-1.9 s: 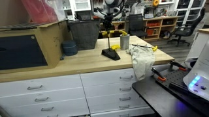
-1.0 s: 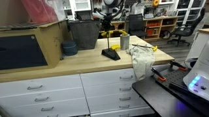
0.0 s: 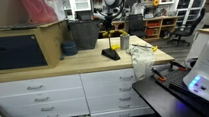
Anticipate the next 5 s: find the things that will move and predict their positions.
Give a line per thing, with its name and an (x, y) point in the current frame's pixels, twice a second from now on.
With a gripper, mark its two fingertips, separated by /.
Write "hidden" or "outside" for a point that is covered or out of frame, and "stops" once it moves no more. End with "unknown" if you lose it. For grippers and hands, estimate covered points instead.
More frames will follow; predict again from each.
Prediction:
yellow T-handle hex key: (109, 39) (109, 39) (109, 39) (109, 40) (110, 40) (111, 41) (111, 42) stops
gripper: (108, 34)/(107, 33) (108, 34)/(107, 33) (108, 34)/(106, 34) (108, 35)/(106, 34) (109, 36)/(107, 35) (111, 36)/(110, 35) (112, 36)/(111, 34) (112, 37)/(110, 33) (111, 36)/(108, 31) (114, 31)/(109, 27) (125, 25)/(118, 23)

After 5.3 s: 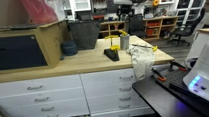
gripper: (129, 22)/(120, 21) (129, 21)/(120, 20) (130, 23)/(120, 22) (132, 26)/(123, 25) (128, 26)/(119, 25) (125, 25)/(116, 25) (124, 28)/(116, 28) (125, 28)/(117, 28) (126, 29)/(119, 30) (127, 32)/(121, 33) (125, 34)/(123, 34)

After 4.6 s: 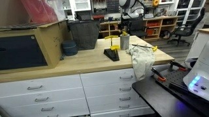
gripper: (127, 32)/(122, 33) (125, 34)/(123, 34) (125, 34)/(123, 34) (128, 31)/(123, 33) (126, 32)/(124, 32) (128, 31)/(122, 32) (128, 31)/(121, 33) (127, 31)/(120, 33) (127, 30)/(120, 33) (128, 27)/(120, 28) (130, 26)/(121, 26)

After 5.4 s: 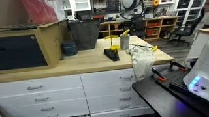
gripper: (133, 33)/(125, 32) (134, 33)/(127, 32) (132, 33)/(125, 31) (131, 31)/(123, 30) (131, 32)/(122, 31) (130, 30)/(122, 30) (128, 29)/(120, 30) (129, 30)/(121, 31) (130, 31)/(123, 33) (130, 32)/(124, 34) (129, 33)/(126, 34)

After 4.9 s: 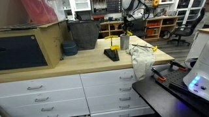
yellow T-handle hex key: (126, 37) (126, 37) (126, 34) (125, 27) (123, 20) (121, 20) (119, 24) (116, 28) (113, 30) (111, 34) (111, 35)
gripper: (129, 33)/(126, 34) (128, 34)/(127, 34) (127, 31)/(126, 31) (126, 22)/(124, 22) (125, 15)/(123, 15) (122, 15)/(121, 15) (119, 22)/(117, 21) (116, 24)/(116, 23) (113, 26)/(112, 26) (111, 30)/(110, 30) (111, 32)/(110, 32)

